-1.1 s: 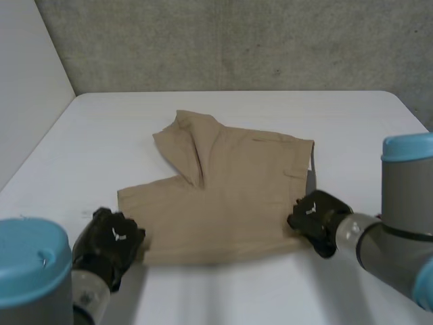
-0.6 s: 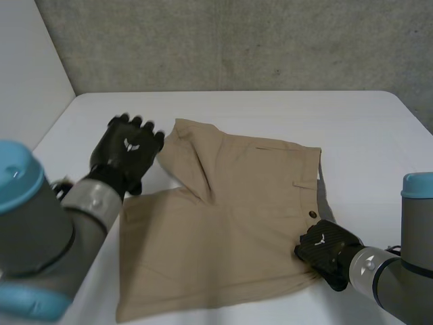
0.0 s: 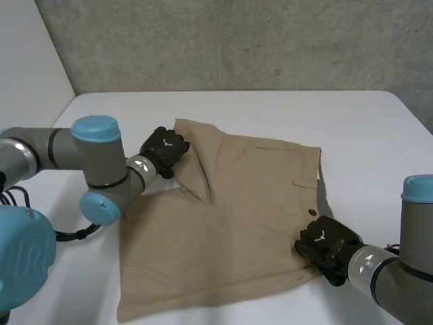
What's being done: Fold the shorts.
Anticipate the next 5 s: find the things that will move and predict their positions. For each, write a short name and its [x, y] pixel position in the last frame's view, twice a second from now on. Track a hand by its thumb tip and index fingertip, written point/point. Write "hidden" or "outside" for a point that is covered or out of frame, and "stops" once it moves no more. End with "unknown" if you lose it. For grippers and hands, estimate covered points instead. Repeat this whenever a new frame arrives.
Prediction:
khaki shorts: [220, 221] [219, 220] [218, 220] [217, 219] [216, 219] [217, 216] [220, 208] [228, 209] [238, 217] [243, 188] [244, 194]
left gloved robot hand: [168, 175]/[187, 146] [165, 173]/[183, 142] [161, 171]/[179, 138] [153, 172]/[169, 141] [142, 175]/[153, 148] [133, 218]/[145, 179] [130, 295]/[150, 230] [138, 275]/[157, 226] [145, 249]/[162, 209] [172, 144]/[179, 113] [163, 194]/[170, 139]
right gloved robot hand: [313, 264]/[297, 246] [313, 263]/[297, 245] [313, 262]/[296, 244] [312, 261]/[296, 243] [312, 261]/[296, 243] [313, 253]/[298, 230] [316, 236]/[302, 203] [324, 240]/[306, 210] [334, 240]/[312, 213] [312, 157]/[297, 123] [327, 200]/[310, 152]

